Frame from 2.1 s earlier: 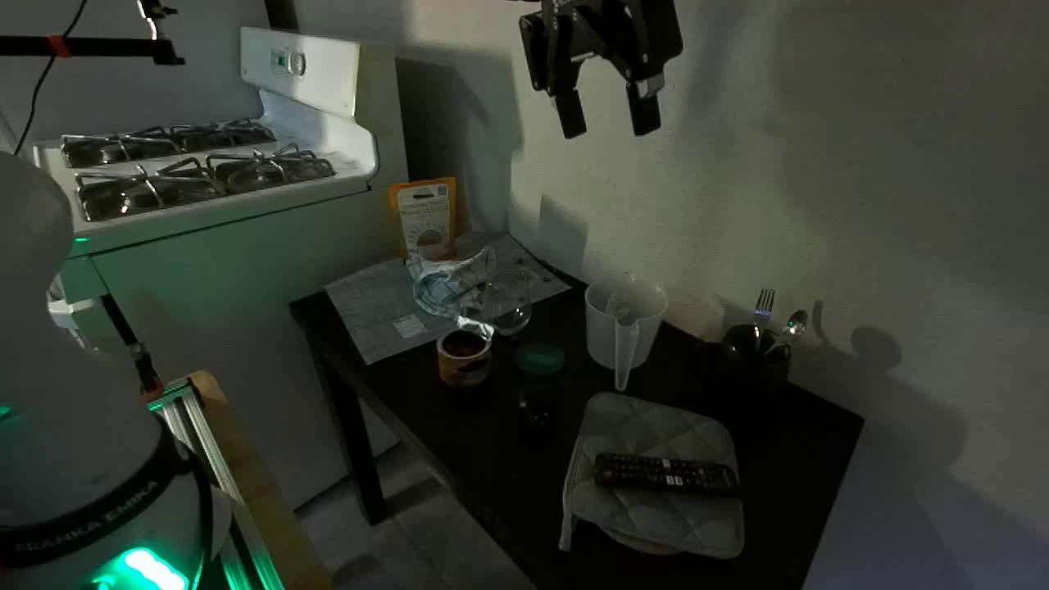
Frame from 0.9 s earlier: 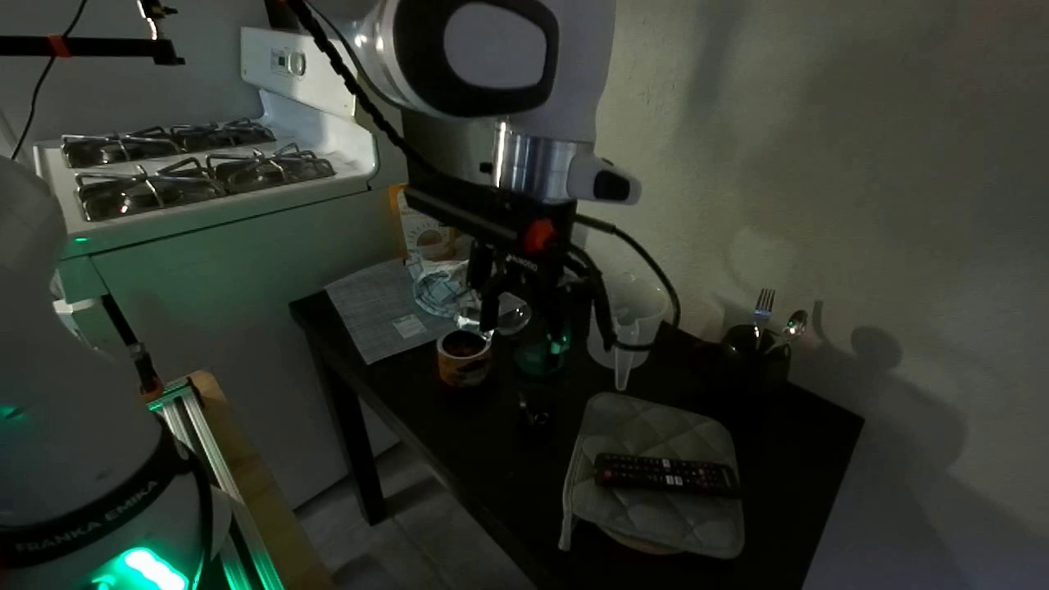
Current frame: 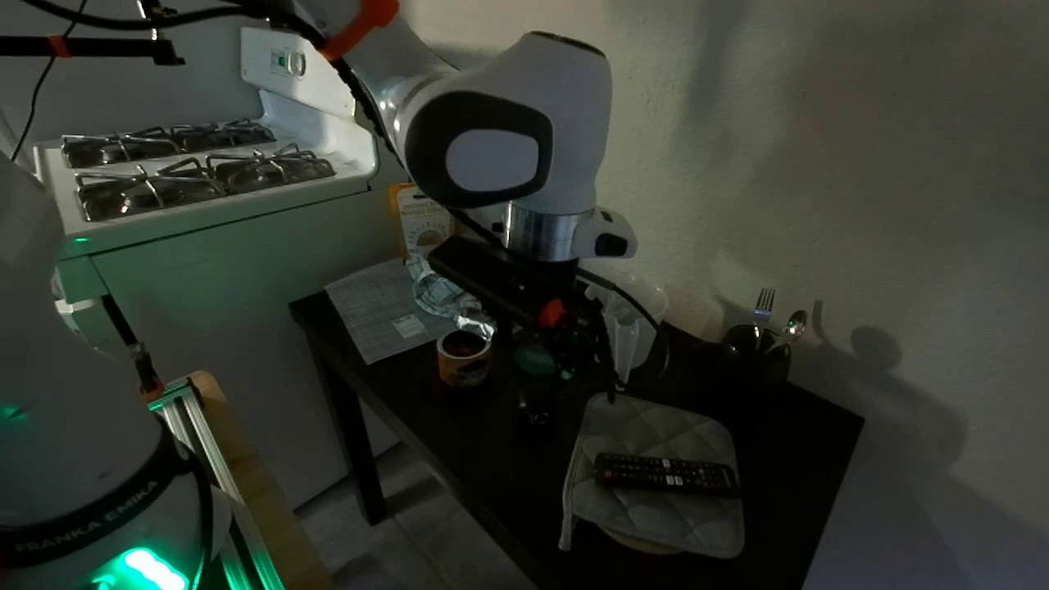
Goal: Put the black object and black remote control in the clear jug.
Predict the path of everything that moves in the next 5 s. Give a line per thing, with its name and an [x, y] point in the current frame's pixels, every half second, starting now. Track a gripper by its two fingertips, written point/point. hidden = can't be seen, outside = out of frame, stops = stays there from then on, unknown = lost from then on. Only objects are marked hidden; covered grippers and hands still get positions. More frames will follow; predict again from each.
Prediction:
small black object: [534, 408] [534, 408] [534, 408] [536, 410] [570, 351] [609, 235] [627, 161] [644, 180] [644, 213] hidden hidden
gripper: [558, 386]/[506, 351] [557, 401]/[507, 370] [563, 419]/[515, 390] [557, 421]/[528, 405] [588, 361]/[563, 352] [628, 226]/[599, 224] [645, 158]/[617, 154] [664, 182]/[635, 176] [680, 189]/[626, 176] [699, 255]/[635, 235] [691, 401]/[630, 348]

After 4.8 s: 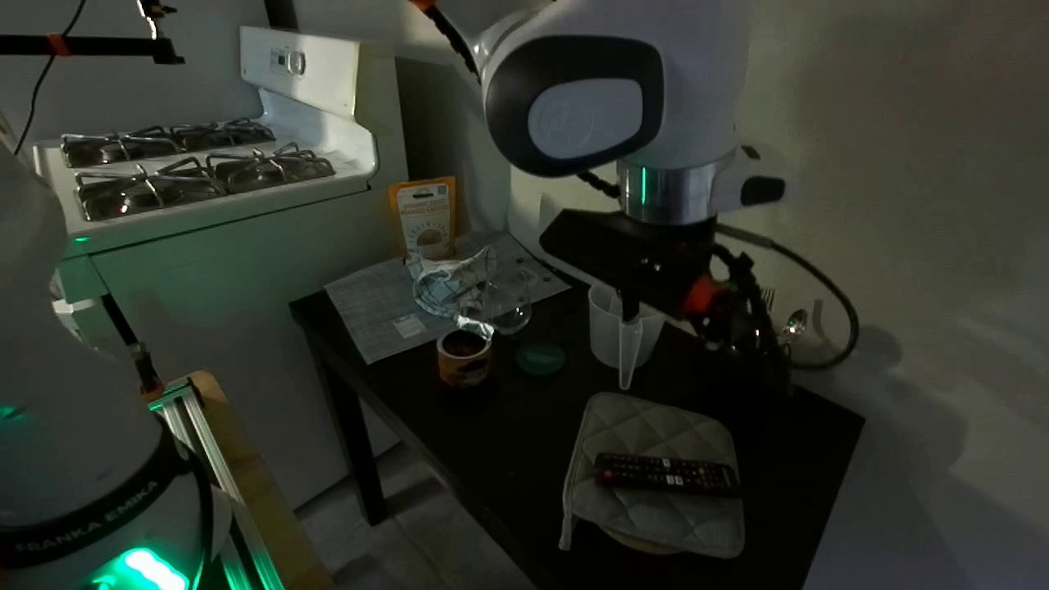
black remote control: [665, 474] [665, 474] [665, 474] [665, 474] [665, 474] [665, 474] [665, 472] [669, 449] [681, 373] [679, 274] [663, 257]
gripper: [700, 355]/[633, 319] [701, 451]/[647, 381] [723, 441]/[682, 372] [719, 500]/[694, 434] [701, 506]/[683, 445] [725, 505]/[707, 448] [717, 503]/[703, 456] [720, 491]/[711, 463] [748, 388]/[732, 363] [737, 265]/[720, 244] [702, 206]/[684, 190]

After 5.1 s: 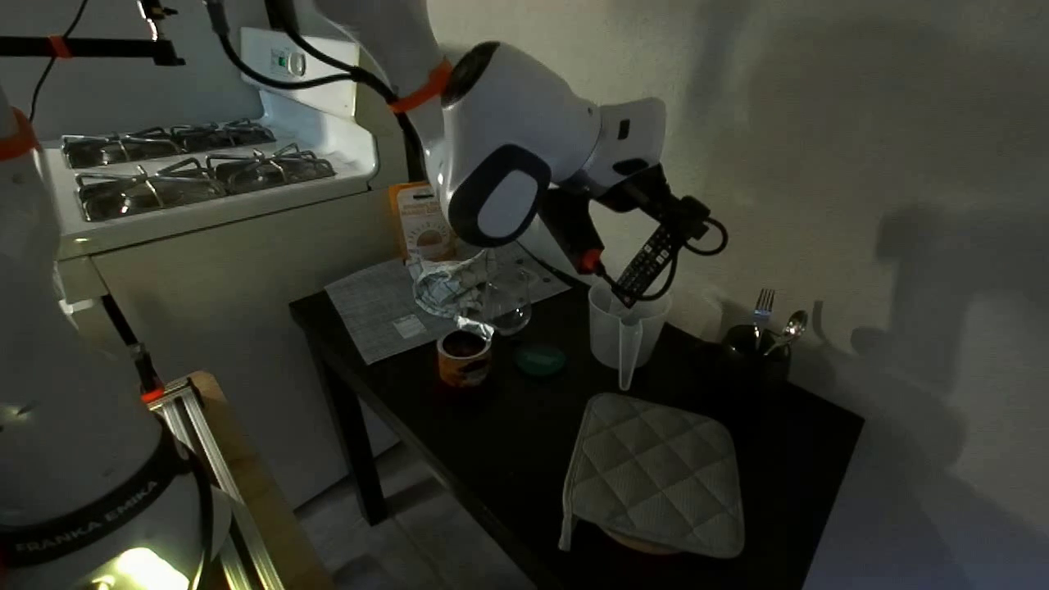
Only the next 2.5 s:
black remote control: [659, 252] [650, 285] [648, 280] [649, 294] [641, 311] [639, 311]
gripper: [700, 227]/[681, 211] [683, 263]/[665, 248] [678, 251]/[660, 237] [688, 273]/[671, 259] [679, 293]/[653, 271] [681, 275]/[643, 248]

